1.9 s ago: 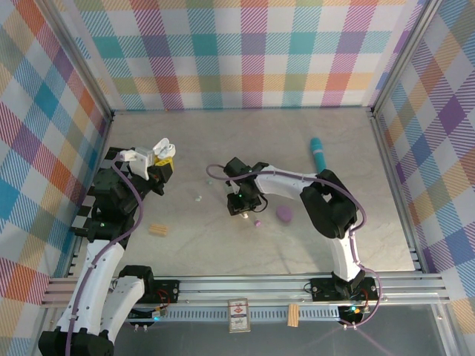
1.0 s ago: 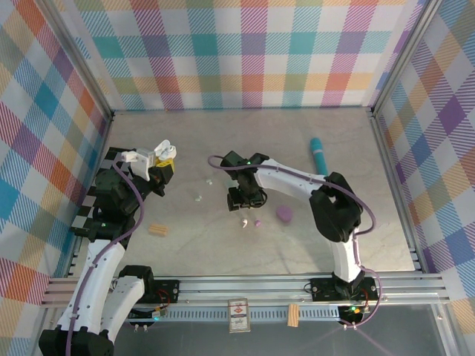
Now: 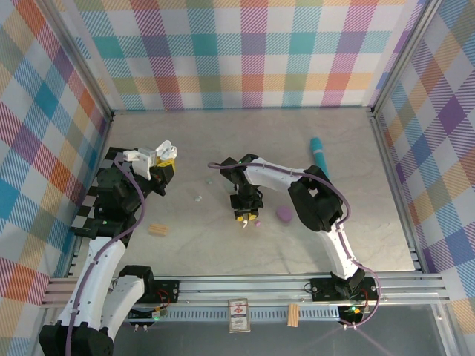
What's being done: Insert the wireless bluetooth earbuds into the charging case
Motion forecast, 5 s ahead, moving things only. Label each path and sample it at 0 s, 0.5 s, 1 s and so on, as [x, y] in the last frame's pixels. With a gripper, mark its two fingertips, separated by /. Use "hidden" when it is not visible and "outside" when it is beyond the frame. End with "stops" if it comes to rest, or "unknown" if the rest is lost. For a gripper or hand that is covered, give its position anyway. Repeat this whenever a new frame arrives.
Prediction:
white charging case: [166, 151] [166, 151] [166, 151] [165, 151] [166, 151] [176, 155] [197, 164] [221, 171] [228, 172] stops
white earbud: [245, 223] [245, 223] [245, 223] [246, 223] [246, 217] [246, 208] hidden hidden hidden hidden hidden
robot's left gripper: [168, 158]/[172, 160] [167, 158]/[171, 160] [167, 158]/[171, 160] [167, 158]/[171, 160] [167, 158]/[171, 160] [174, 161]/[178, 163] [198, 173]/[200, 175] [221, 179]/[223, 182] [228, 180]/[230, 183] [231, 178]/[233, 181] [231, 177]/[233, 180]
robot's right gripper: [241, 220]/[249, 219] [242, 221]/[248, 220] [242, 221]/[249, 221] [243, 221]/[249, 221] [245, 219]/[250, 219] [244, 192]/[249, 192] [242, 170]/[247, 168] [240, 160]/[245, 158] [234, 160]/[239, 158] [229, 162]/[234, 160] [226, 164]/[231, 161]

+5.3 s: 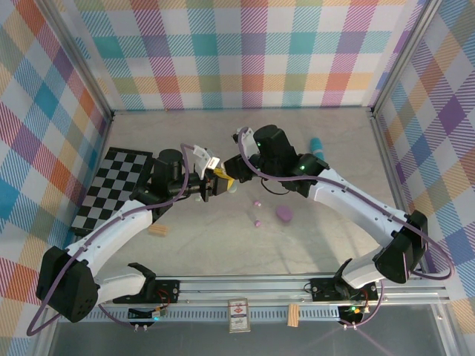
white charging case: [231, 170] [230, 169] [230, 169] [229, 168] [230, 168] [232, 169] [233, 174] [232, 179] stops
robot's left gripper: [231, 177]/[233, 180] [230, 176]/[232, 179] [230, 175]/[232, 178] [230, 175]/[232, 178] [230, 174]/[233, 177] [232, 174]/[234, 178] [232, 177]/[233, 182] [230, 178]/[231, 182] [230, 184]/[231, 190] stops
robot's right gripper: [225, 166]/[229, 164] [222, 169]/[229, 165] [225, 166]/[234, 161] [228, 167]/[239, 161] [230, 166]/[248, 156] [236, 154]/[253, 149] [233, 162]/[251, 159] [245, 182]/[260, 164] [244, 187]/[244, 166] [237, 187]/[237, 175] [237, 188]/[236, 182]

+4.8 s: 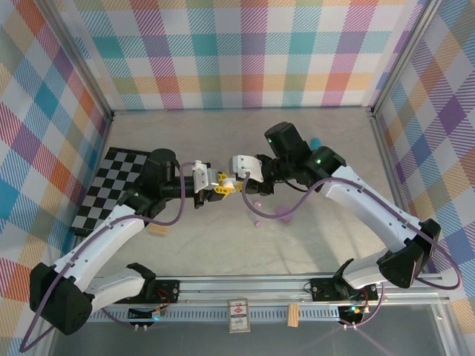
white charging case: [232, 182] [238, 175] [243, 169] [253, 164] [257, 167] [259, 169] hidden hidden hidden hidden hidden
robot's left gripper: [231, 184]/[232, 189] [232, 185]/[232, 190] [224, 172]/[233, 200] [211, 173]/[227, 196] [210, 177]/[226, 200] [184, 168]/[208, 176] [167, 174]/[188, 165] [168, 177]/[189, 168] [169, 178]/[190, 169] [171, 175]/[192, 169] [189, 169]/[207, 185]
robot's right gripper: [237, 187]/[236, 181] [237, 189]/[237, 182] [248, 174]/[250, 169] [255, 170]/[259, 170] [254, 169]/[258, 170] [248, 163]/[268, 159] [226, 188]/[243, 181] [230, 185]/[238, 182] [229, 187]/[239, 182] [231, 189]/[238, 184] [233, 184]/[236, 177]

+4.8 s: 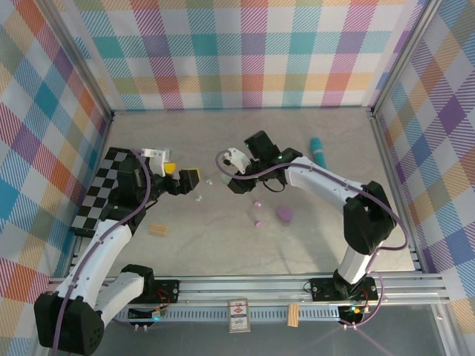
mint green charging case: [229, 179] [232, 177] [226, 188] [226, 190] [225, 190] [226, 190] [227, 190] [227, 190] [225, 184] [223, 178] [219, 176]
robot's left gripper: [176, 166]/[197, 170] [205, 179]/[214, 202] [224, 187]/[226, 204] [226, 190]/[228, 202] [226, 189]/[228, 203] [226, 191]/[228, 201] [226, 190]/[227, 199] [226, 192]/[227, 201] [225, 189]/[227, 198] [221, 181]/[223, 190] [218, 180]/[220, 189]
robot's right gripper: [230, 186]/[235, 179] [235, 186]/[236, 177] [232, 196]/[231, 187] [231, 198]/[230, 189] [231, 198]/[230, 189] [231, 199]/[230, 189] [231, 198]/[231, 183] [233, 189]/[234, 171] [233, 187]/[235, 166] [255, 143]/[268, 133] [236, 156]/[247, 157]

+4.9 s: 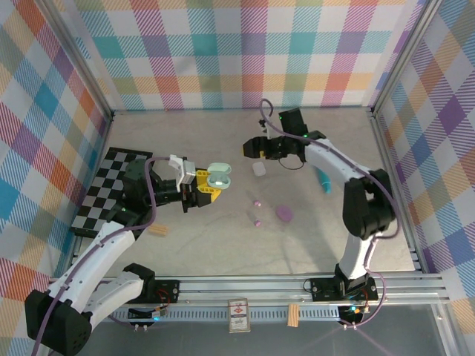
robot's right gripper: [242, 153]/[253, 153] [209, 164]/[219, 164] [201, 173]/[210, 173] [200, 180]/[209, 179] [200, 186]/[207, 184] [202, 185]/[207, 184] [204, 184]/[207, 184] [217, 183]/[220, 183] [247, 173]/[251, 173] [257, 166]/[261, 167] [258, 156]/[262, 155]

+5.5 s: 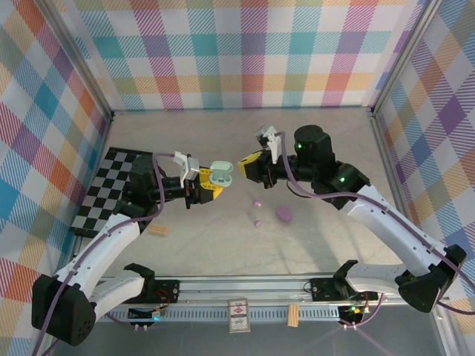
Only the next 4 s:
mint green earbud: [239, 165] [223, 175] stops
robot's right gripper: [240, 166]/[242, 164] [222, 177]/[224, 174] [224, 176]/[226, 173] [227, 180]/[235, 167] [253, 161]/[262, 156] [221, 180]/[231, 179] [193, 195]/[202, 190] [188, 202]/[195, 195] [194, 203]/[197, 199]

